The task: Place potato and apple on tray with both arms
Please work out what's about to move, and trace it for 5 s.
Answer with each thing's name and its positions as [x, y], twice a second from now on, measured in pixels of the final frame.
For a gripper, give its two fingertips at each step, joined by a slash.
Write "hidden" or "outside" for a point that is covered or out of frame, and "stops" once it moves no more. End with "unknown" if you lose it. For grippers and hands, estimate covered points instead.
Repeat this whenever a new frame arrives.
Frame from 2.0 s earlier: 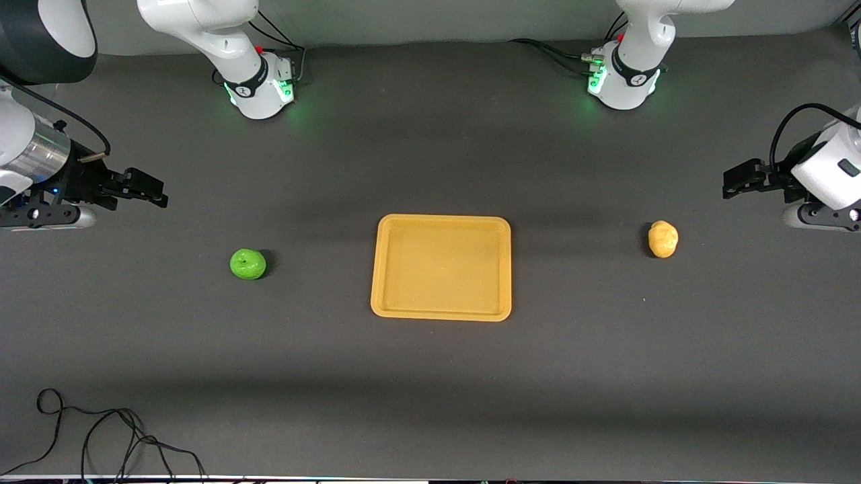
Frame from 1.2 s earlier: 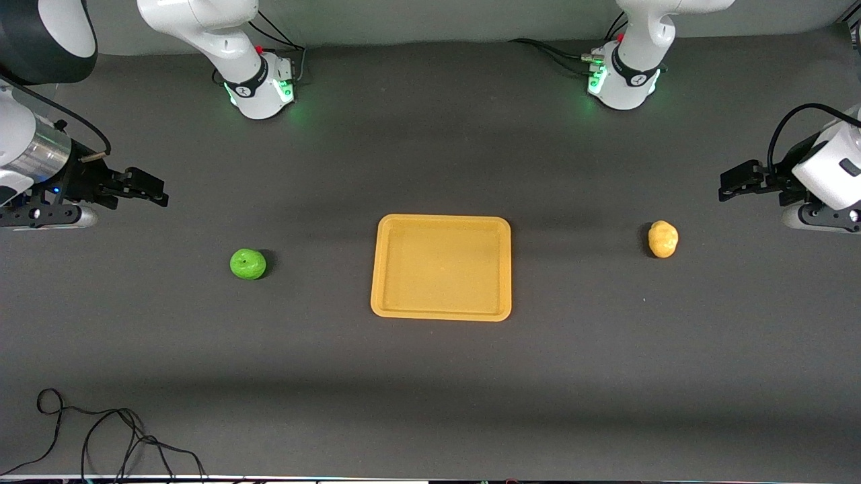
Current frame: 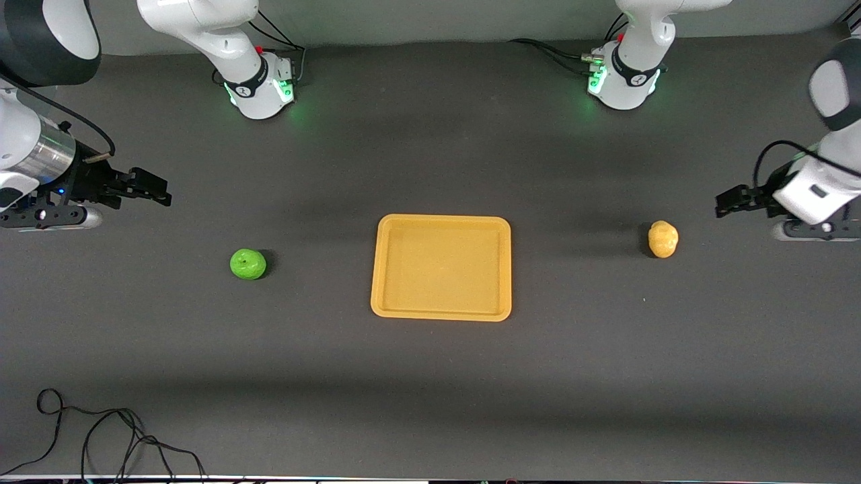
yellow potato: [662, 239] [662, 239] [662, 239] [662, 239] [674, 236] [690, 233] [706, 229] [604, 225] hidden hidden hidden
robot's left gripper: [721, 213]/[769, 212] [672, 230]/[712, 231] [650, 241]/[686, 243] [644, 241]/[680, 242] [647, 241]/[672, 241] [663, 239]/[690, 240] [691, 232]/[724, 232] [554, 229]/[586, 227] [460, 240]/[488, 240] [443, 256]/[468, 257] [452, 269]/[477, 269]

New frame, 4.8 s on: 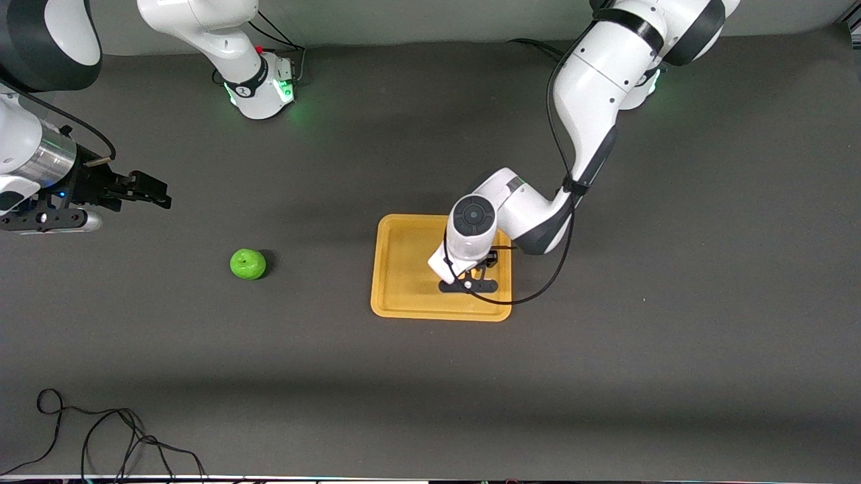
green apple: [248, 263] [248, 263] [248, 263] [248, 263] [248, 263] [248, 263] [248, 263] [248, 263] [248, 266] [295, 260] [373, 251]
robot's left gripper: [451, 267]/[476, 267] [450, 272]/[476, 272] [448, 276]/[484, 275] [474, 260]/[518, 258] [606, 253]/[655, 251] [684, 222]/[737, 224] [716, 192]/[772, 194] [719, 187]/[774, 189] stops
robot's right gripper: [122, 207]/[168, 204] [123, 207]/[168, 205] [137, 216]/[180, 214] [167, 237]/[208, 235] [219, 267]/[256, 264] [235, 267]/[270, 262] [228, 270]/[262, 266] [235, 268]/[263, 264] [233, 269]/[263, 266] [274, 259]/[308, 263] [361, 249]/[393, 260]

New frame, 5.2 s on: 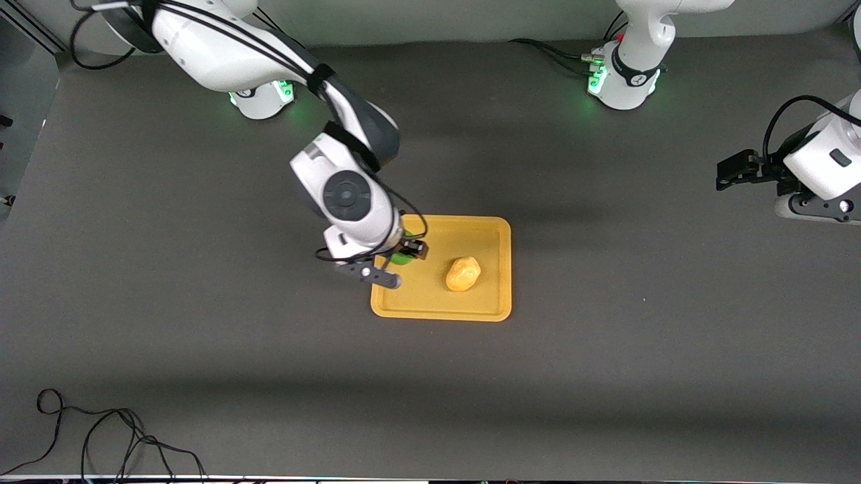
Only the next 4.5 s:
green apple: [401, 249] [411, 252] [422, 255] stops
robot's right gripper: [384, 244]/[415, 254] [400, 252]/[429, 261] [407, 254]/[437, 260] [408, 254]/[438, 258] [404, 252]/[439, 258] [383, 263]/[420, 269] [305, 267]/[346, 275] [184, 252]/[226, 256] [135, 215]/[180, 215] [122, 213]/[167, 212]

